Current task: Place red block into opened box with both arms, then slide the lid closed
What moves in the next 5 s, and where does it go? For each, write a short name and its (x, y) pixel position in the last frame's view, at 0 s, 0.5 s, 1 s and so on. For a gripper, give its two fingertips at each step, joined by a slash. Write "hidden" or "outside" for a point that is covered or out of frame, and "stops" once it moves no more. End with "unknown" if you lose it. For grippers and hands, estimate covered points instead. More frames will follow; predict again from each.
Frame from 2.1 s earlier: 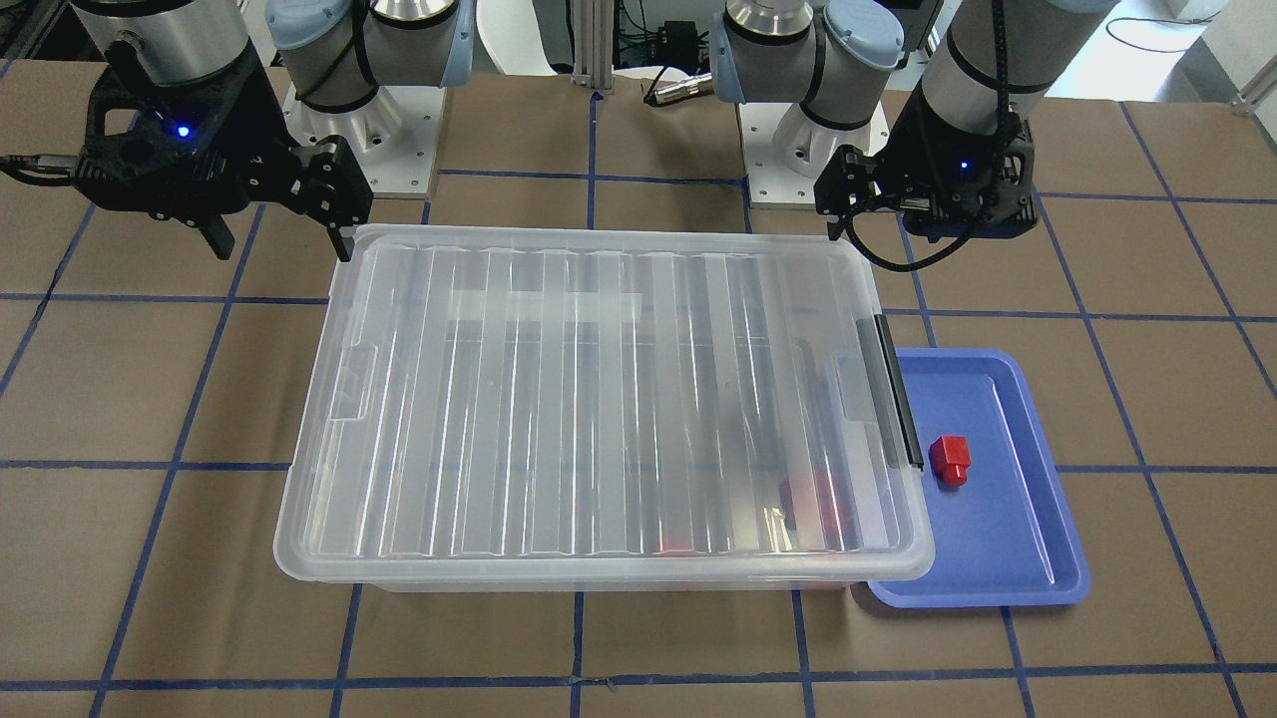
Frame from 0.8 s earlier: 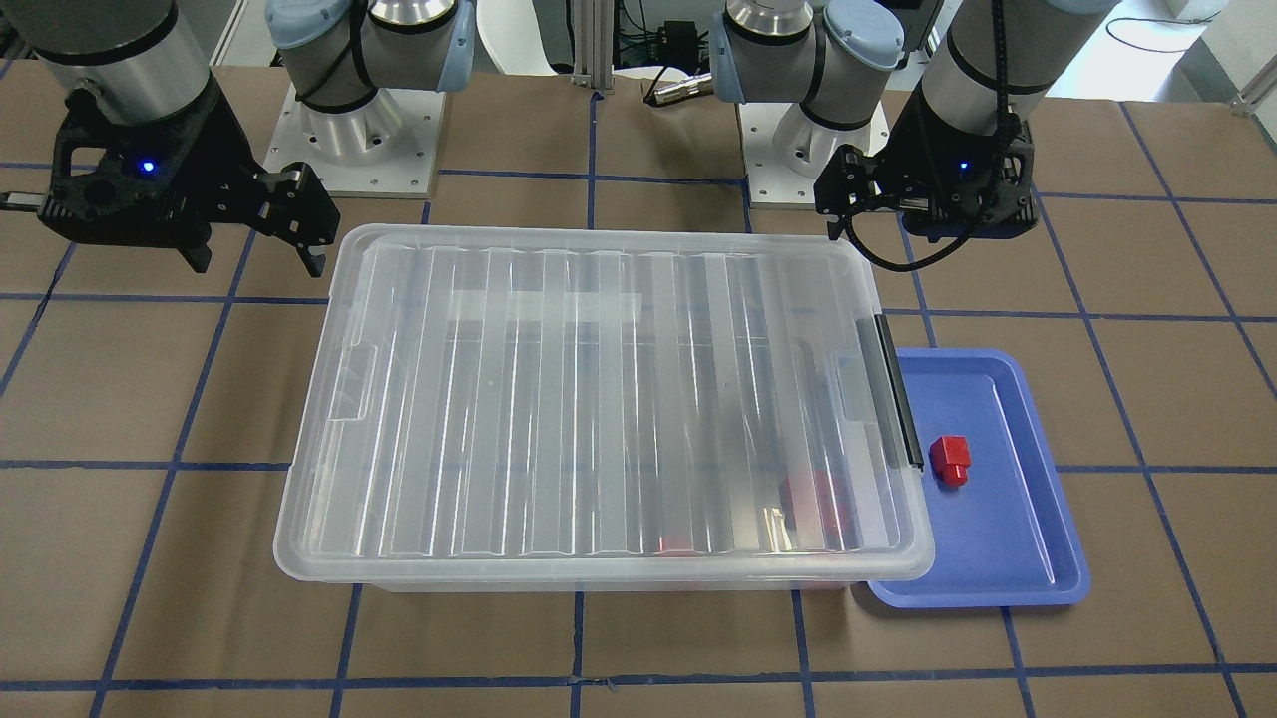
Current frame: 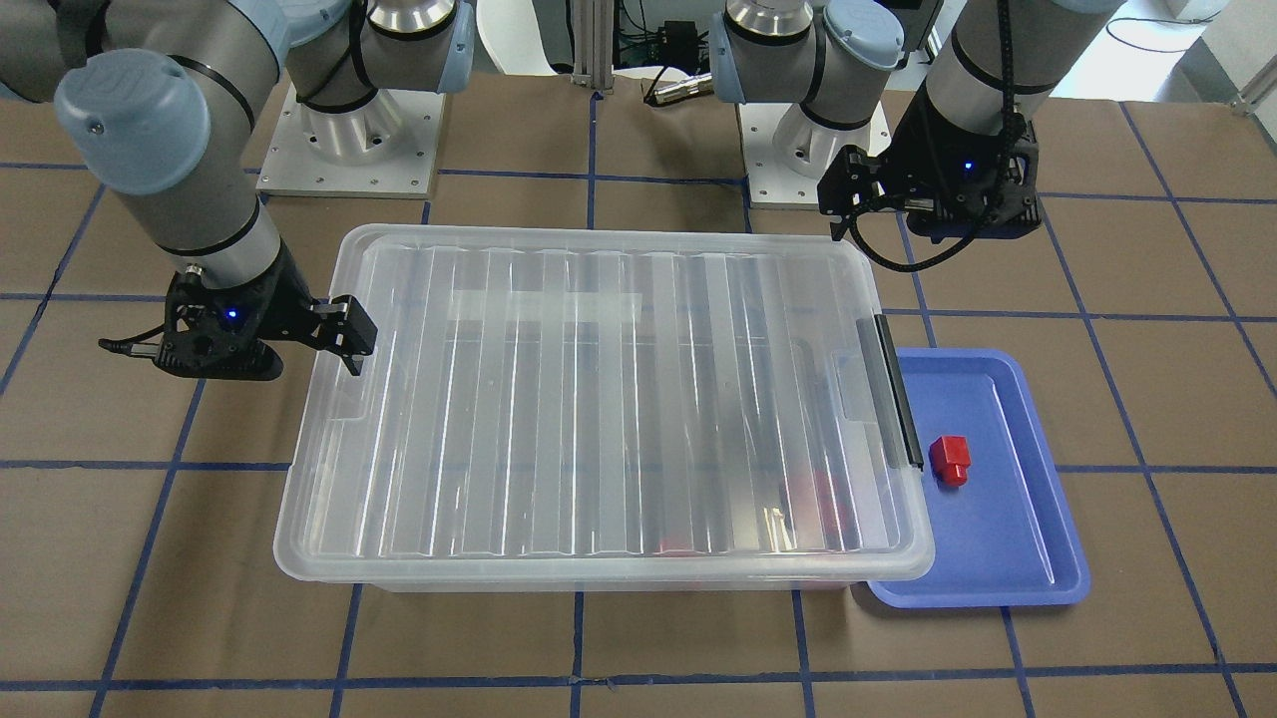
clear plastic lid: (603, 399) (596, 399) (590, 399) (555, 398) (492, 395) (455, 393) (423, 391) (394, 389) (377, 388) stops
robot's left gripper: (929, 238)/(839, 235) (930, 238)/(840, 235) (930, 238)/(840, 236) (931, 238)/(841, 236) (931, 236)/(840, 233) (931, 236)/(840, 234) (933, 238)/(842, 236) (953, 260)/(862, 258) (1051, 302)/(966, 303) (1074, 390)/(995, 384) (1055, 432)/(983, 421)
robot's right gripper: (356, 372)/(270, 369) (350, 383)/(263, 382) (329, 387)/(240, 389) (272, 391)/(181, 393) (215, 389)/(122, 392) (179, 388)/(85, 388) (142, 383)/(50, 379) (116, 380)/(24, 373) (91, 374)/(0, 364) (82, 367)/outside (41, 284)/outside

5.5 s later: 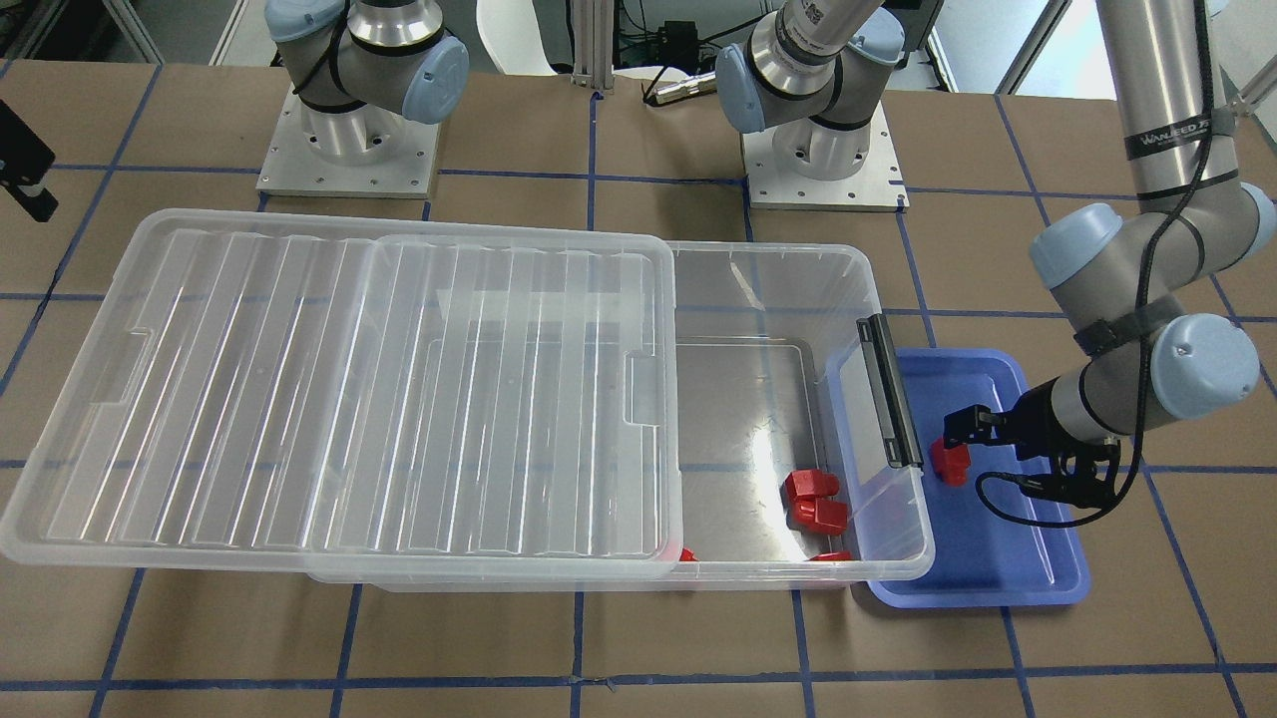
red block: (950, 461) (950, 461) (952, 459) (983, 439) (1014, 419) (956, 400) (832, 380) (782, 402) (767, 422) (760, 438) (755, 443)
robot's left gripper: (1016, 453)/(949, 442) (997, 460)/(934, 449) (971, 462)/(934, 456) (990, 468)/(965, 464) (1054, 437)/(1024, 432) (945, 385)/(911, 383) (827, 379)/(796, 379) (789, 400)/(760, 400) (778, 418)/(751, 417) (773, 433)/(746, 432) (768, 441)/(742, 440)
robot's right gripper: (43, 216)/outside (222, 248)/(114, 235) (313, 267)/(210, 253) (317, 269)/(213, 254) (312, 268)/(208, 252) (312, 268)/(207, 252) (307, 268)/(201, 253) (250, 268)/(142, 251) (143, 263)/(30, 251) outside outside

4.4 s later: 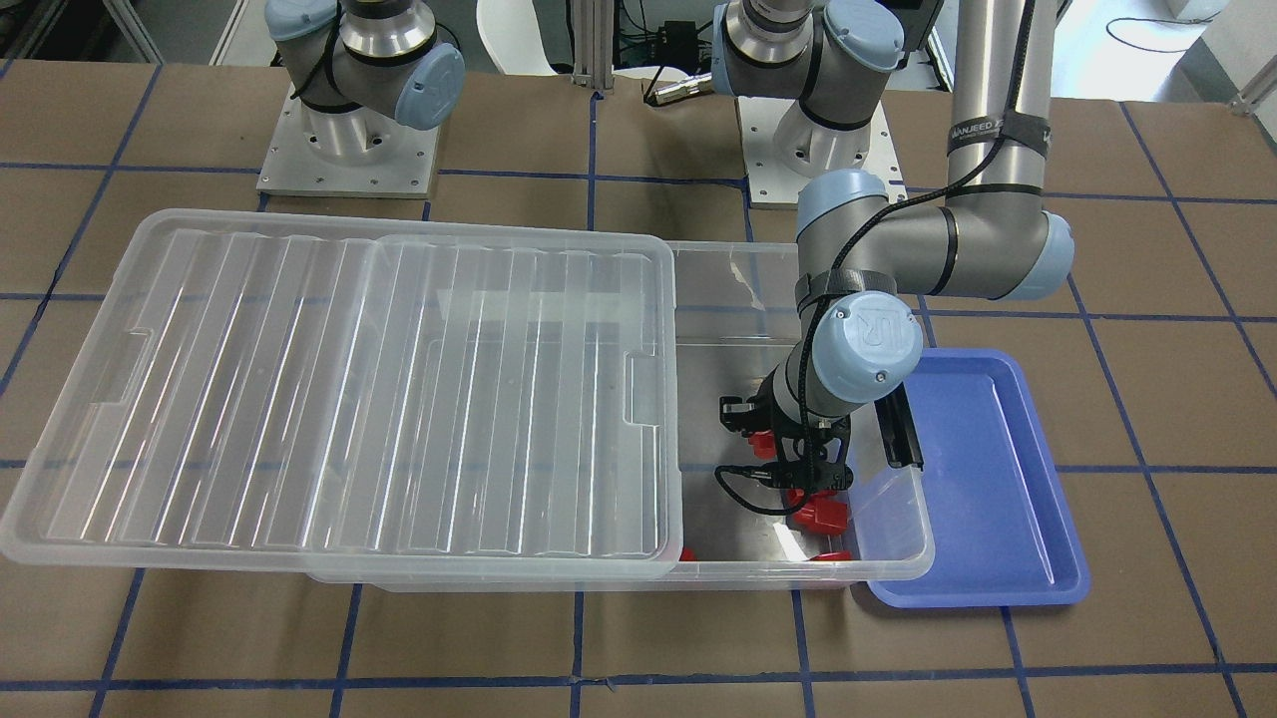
clear plastic lid: (373, 387) (373, 387) (373, 387) (373, 387) (381, 387) (439, 391) (498, 395) (551, 398) (587, 399) stops
robot's left gripper: (773, 431)/(747, 430) (769, 440)/(743, 440) (782, 442)/(730, 442) (810, 442)/(737, 441) (873, 402)/(785, 402) (966, 336)/(866, 329) (1000, 284)/(900, 280) (993, 272)/(898, 273) (959, 283)/(866, 291) (945, 291)/(850, 291) (941, 294)/(847, 292)
robot's right gripper: outside outside (9, 302)/outside (40, 336)/outside (77, 353)/outside (124, 367)/(36, 369) (191, 384)/(104, 381) (257, 399)/(170, 391) (288, 404)/(201, 397) (270, 411)/(178, 405) (222, 333)/(114, 326)

